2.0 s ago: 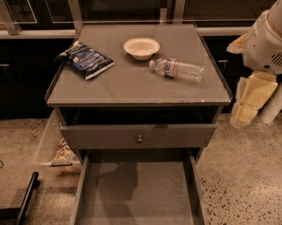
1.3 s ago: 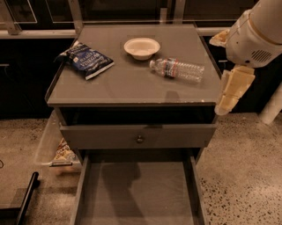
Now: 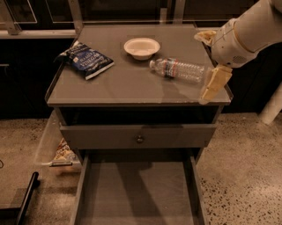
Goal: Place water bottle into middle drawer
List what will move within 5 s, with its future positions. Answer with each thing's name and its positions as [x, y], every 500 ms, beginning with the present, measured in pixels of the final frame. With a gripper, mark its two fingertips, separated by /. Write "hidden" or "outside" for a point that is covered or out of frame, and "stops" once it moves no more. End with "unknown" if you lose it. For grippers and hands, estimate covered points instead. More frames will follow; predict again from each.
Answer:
robot gripper with yellow fingers: [202, 102]/[195, 36] [200, 102]/[193, 38] [196, 100]/[191, 38] [191, 95]/[189, 38] [185, 89]/[185, 39] [180, 85]/[182, 40] [178, 86]/[181, 44] [176, 86]/[180, 48] [174, 86]/[178, 53] [174, 83]/[177, 56] [173, 79]/[176, 59]

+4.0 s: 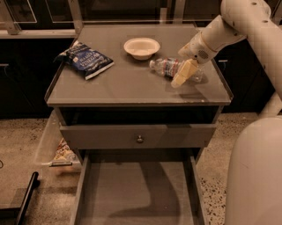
clear plastic water bottle: [178, 70] [177, 70] [177, 71] [178, 71] [183, 71] [188, 72] [193, 84] [198, 105] [200, 122] [200, 136] [197, 148]
robot gripper with yellow fingers: [174, 86]/[178, 53] [174, 83]/[177, 56] [173, 79]/[176, 59] [174, 77]/[176, 62] [179, 78]/[181, 62] [184, 78]/[185, 62] [190, 92]/[190, 73] [196, 114]/[195, 93] [198, 132]/[197, 110] [198, 146]/[197, 124] [194, 157]/[194, 137]

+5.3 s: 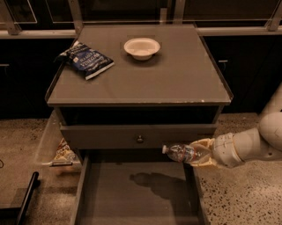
clear plastic water bottle: [193, 155] [188, 161] [186, 163] [176, 165] [168, 169] [162, 175] [156, 181] [156, 184] [156, 185] [158, 189] [159, 191]
robot gripper with yellow fingers: [190, 164]/[190, 145] [186, 170]/[185, 151] [185, 172]/[183, 153] [175, 173]/[175, 155] [168, 177]/[168, 160] [162, 182]/[163, 166] [156, 188]/[157, 172] [155, 191]/[156, 176] [155, 192]/[156, 177] [157, 200]/[156, 177] [161, 210]/[159, 168]

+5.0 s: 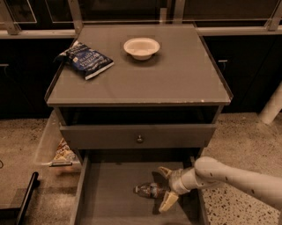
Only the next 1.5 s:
robot gripper with yellow fingers: [161, 210]/[159, 168] [169, 214]/[165, 164] [178, 215]/[171, 161] [185, 215]/[175, 158]

